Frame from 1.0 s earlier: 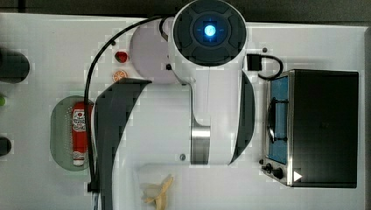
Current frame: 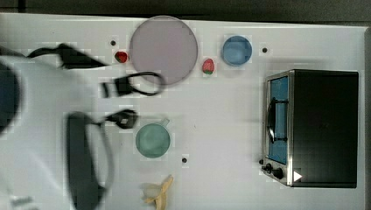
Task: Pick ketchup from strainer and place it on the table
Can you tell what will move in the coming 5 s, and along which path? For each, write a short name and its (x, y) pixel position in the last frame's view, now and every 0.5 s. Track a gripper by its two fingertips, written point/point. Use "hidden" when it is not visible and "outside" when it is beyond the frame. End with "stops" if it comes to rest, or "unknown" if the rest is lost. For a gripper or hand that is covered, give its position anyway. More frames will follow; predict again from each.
red ketchup bottle: hidden (82, 131) (82, 131) (82, 131) (82, 131) (83, 131) (65, 122) (54, 102) (107, 77) (181, 68) (203, 74)
gripper: (122, 114)/(86, 95) (61, 143)/(27, 140) (60, 143)/(30, 143) (84, 138)/(58, 138) (92, 136)/(68, 134) (92, 137)/(75, 136) (73, 134)/(54, 129) (52, 117)/(30, 109) (109, 84)/(89, 74) (202, 75)/(184, 65) (219, 87)/(202, 77)

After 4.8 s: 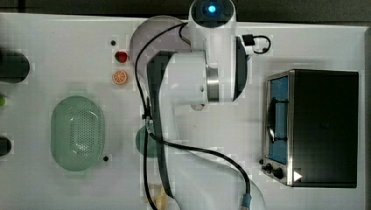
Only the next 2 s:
gripper: (221, 82)/(204, 72) (207, 99)/(190, 91) (197, 120)/(182, 113) (203, 123)/(181, 112) (216, 90)/(190, 77)

